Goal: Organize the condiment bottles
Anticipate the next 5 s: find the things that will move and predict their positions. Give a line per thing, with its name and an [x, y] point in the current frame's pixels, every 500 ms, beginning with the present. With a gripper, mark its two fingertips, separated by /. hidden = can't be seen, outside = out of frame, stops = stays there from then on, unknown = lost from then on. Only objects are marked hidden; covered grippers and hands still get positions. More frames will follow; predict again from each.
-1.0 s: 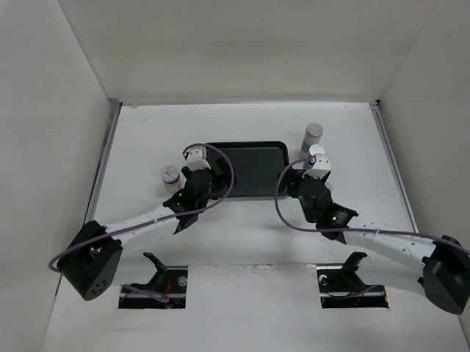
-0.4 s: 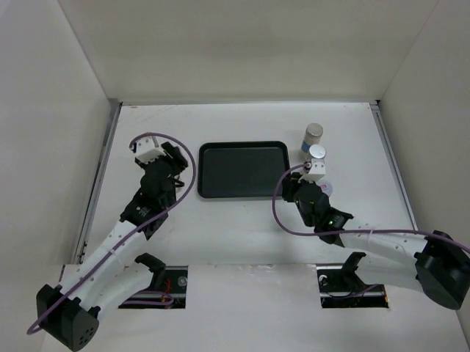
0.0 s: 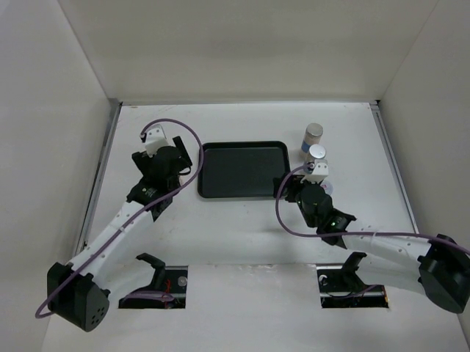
tall bottle with blue label: [314, 161] [314, 161] [314, 161] [314, 161] [314, 161] [314, 161] [314, 161] [311, 159] [285, 148] [251, 142] [240, 146]
robot's left gripper: [152, 162]/[179, 152] [157, 176]/[181, 168] [163, 177]/[179, 171] [195, 146]/[212, 143] [206, 148]/[226, 145] [207, 154]/[219, 152] [217, 178]/[223, 178] [218, 177]/[225, 177] [202, 176]/[209, 173] stops
robot's right gripper: [274, 178]/[296, 179] [272, 180]/[295, 180] [273, 178]/[296, 179] [276, 178]/[299, 179] [277, 178]/[300, 179] [297, 173]/[299, 173] [314, 143]/[339, 152] [307, 150]/[326, 154] [289, 144]/[307, 144] [239, 137]/[255, 134] [232, 134]/[256, 130]

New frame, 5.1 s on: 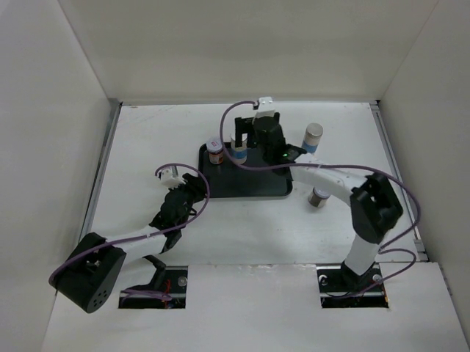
tall bottle with blue label: [311, 139] [311, 139] [290, 142] [272, 146] [268, 149] stops
short dark jar with white lid: [320, 194] [320, 194] [320, 194] [320, 194] [320, 194] [320, 194] hidden hidden [251, 176] stops
robot's left gripper: [200, 178]/[207, 176] [200, 179]/[207, 176] [200, 178]/[207, 175] [200, 179]/[208, 176] [201, 179]/[209, 176] [203, 181]/[211, 178] [201, 183]/[216, 178] [200, 184]/[220, 177] [198, 182]/[218, 175] [203, 181]/[225, 174] [171, 183]/[192, 169]
robot's right gripper: [239, 131]/[263, 127] [302, 124]/[327, 129] [304, 132]/[321, 135] [265, 140]/[281, 139] [268, 141]/[293, 141] [316, 180]/[340, 189] [311, 187]/[329, 192] [256, 167]/[274, 166] [236, 168]/[260, 164] [296, 155]/[322, 160] [327, 170]/[351, 181]

